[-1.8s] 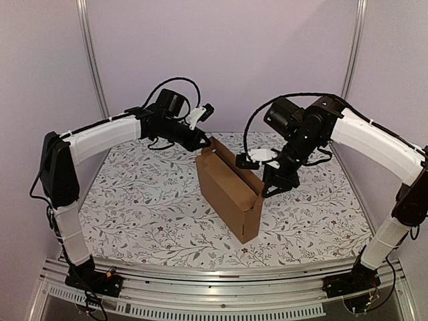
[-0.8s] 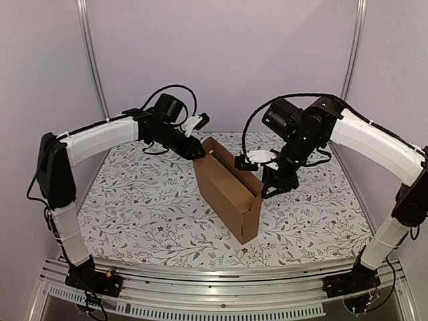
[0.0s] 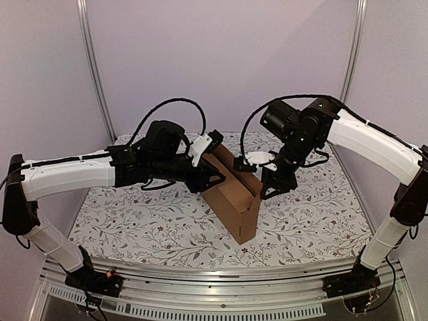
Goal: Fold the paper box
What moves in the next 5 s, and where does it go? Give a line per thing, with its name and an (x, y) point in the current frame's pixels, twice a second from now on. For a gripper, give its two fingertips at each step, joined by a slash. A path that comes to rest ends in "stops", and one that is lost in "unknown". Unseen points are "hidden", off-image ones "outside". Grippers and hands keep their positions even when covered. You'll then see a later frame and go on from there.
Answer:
robot's left gripper: (218, 172)/(224, 178) (230, 176)/(236, 181) (231, 176)/(236, 181) (231, 176)/(236, 181) (231, 175)/(236, 180) (231, 175)/(237, 180) (232, 175)/(237, 180) (232, 175)/(237, 180) (232, 175)/(238, 180) (225, 163)/(232, 169) (196, 195)/(205, 199)
robot's right gripper: (262, 198)/(262, 190) (262, 195)/(262, 187) (261, 195)/(261, 187) (260, 195)/(259, 187) (258, 196)/(257, 188) (257, 197)/(256, 189) (249, 197)/(247, 189) (246, 198)/(244, 187) (244, 202)/(242, 188) (257, 201)/(255, 186) (274, 193)/(275, 184)

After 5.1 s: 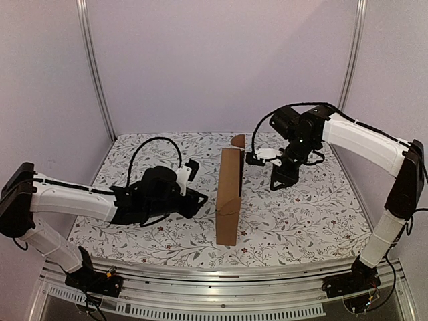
brown cardboard box: (229, 192) (240, 200) (243, 197) (243, 198) (244, 199) (244, 199) (244, 199) (249, 189) (259, 172) (264, 162) (261, 165)
robot's left gripper: (199, 196)/(208, 199) (221, 210)/(229, 215) (216, 231)/(223, 238) (167, 181)/(186, 187) (196, 167)/(212, 173) (198, 179)/(214, 185) (208, 213)/(224, 221) (204, 231)/(220, 241) (209, 215)/(225, 224) (231, 192)/(247, 201) (241, 163)/(258, 171)
robot's right gripper: (271, 190)/(273, 182) (247, 185)/(249, 178) (259, 183)/(262, 177) (261, 180)/(266, 173) (262, 186)/(267, 179) (271, 180)/(275, 177) (273, 182)/(274, 182) (276, 180)/(276, 181) (278, 179)/(279, 179) (281, 187)/(283, 187) (276, 182)/(278, 182)

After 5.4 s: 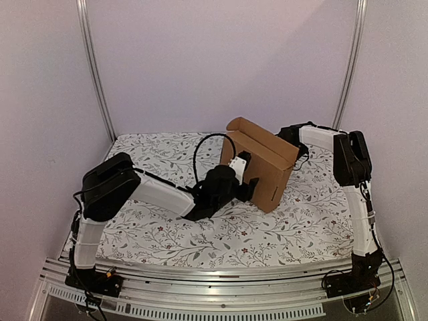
brown cardboard box: (257, 167) (241, 180) (230, 188) (223, 196) (223, 196) (223, 196) (223, 196) (223, 196) (221, 196) (222, 185) (226, 182)
robot's left gripper: (242, 172)/(258, 180) (244, 203)/(260, 214) (244, 212)/(259, 225) (252, 222)/(265, 238) (248, 221)/(263, 243) (143, 145)/(170, 151) (156, 166)/(176, 174) (162, 168)/(178, 175) (171, 172)/(178, 175) (176, 166)/(177, 166) (182, 162)/(182, 162)
robot's right gripper: (262, 184)/(263, 184) (252, 189)/(253, 189) (241, 196)/(242, 195) (236, 196)/(238, 195) (281, 174)/(288, 173) (298, 159)/(306, 152) (283, 184)/(290, 178) (275, 185)/(282, 180) (272, 178)/(273, 177) (268, 160)/(269, 159) (262, 147)/(262, 147)

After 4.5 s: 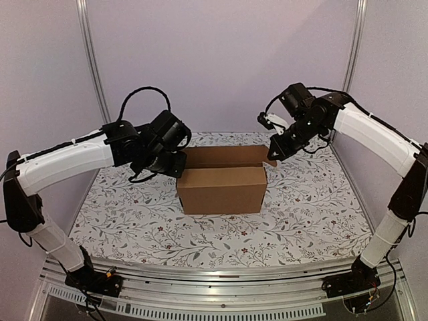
brown cardboard box: (222, 184) (226, 182) (225, 178) (226, 179) (229, 181) (234, 180) (238, 180) (243, 179) (247, 175) (250, 174) (254, 174)
robot's left gripper: (176, 165)/(177, 165) (182, 162)/(182, 162) (184, 155)/(184, 155) (184, 157)/(184, 157) (188, 158)/(188, 158) (190, 156)/(190, 156) (195, 155)/(195, 155) (201, 155)/(201, 155) (203, 156)/(203, 156) (207, 157)/(207, 157) (210, 158)/(210, 158)
robot's right gripper: (268, 158)/(269, 158) (262, 147)/(262, 147) (262, 147)/(263, 146) (262, 150)/(263, 150) (256, 151)/(266, 151) (268, 156)/(273, 148) (254, 192)/(252, 178) (250, 178)/(249, 169) (245, 166)/(246, 159) (260, 170)/(259, 155) (281, 171)/(284, 158)

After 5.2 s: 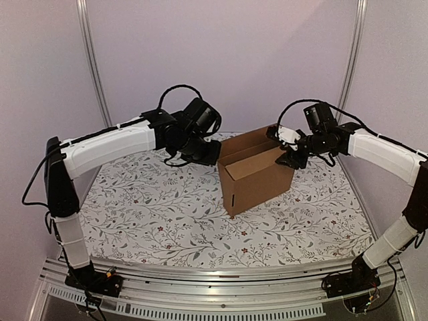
brown cardboard box: (255, 173) (262, 173) (262, 171) (260, 163) (257, 159) (254, 165) (252, 171) (244, 183) (247, 206) (247, 209) (247, 210)
robot's left gripper: (214, 160)/(214, 160) (220, 159)/(220, 159) (222, 159)/(222, 159) (229, 156)/(229, 156) (230, 160)/(232, 160) (210, 191)/(221, 193) (221, 210)/(226, 221) (217, 202)/(223, 213) (220, 232)/(223, 246) (222, 243)/(224, 251) (222, 241)/(224, 246)
robot's right gripper: (276, 162)/(280, 149) (264, 150)/(271, 138) (286, 162)/(290, 149) (264, 171)/(267, 161) (251, 161)/(255, 152) (258, 171)/(261, 162) (259, 148)/(263, 141) (236, 181)/(237, 172) (240, 204)/(238, 196) stops

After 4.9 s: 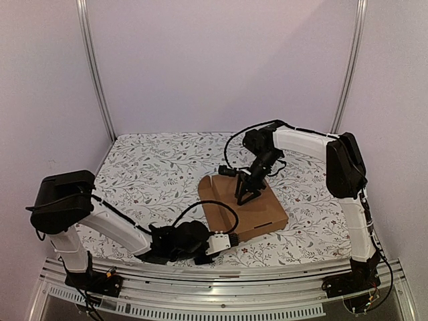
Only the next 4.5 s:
robot's left gripper: (221, 240)/(223, 247) (223, 246)/(223, 246) (221, 248)/(221, 248) (218, 249)/(219, 250) (224, 246)/(224, 246) (226, 246)/(226, 246) (229, 246)/(229, 246) (230, 249)/(230, 249) (230, 248)/(230, 248) (239, 247)/(239, 247)

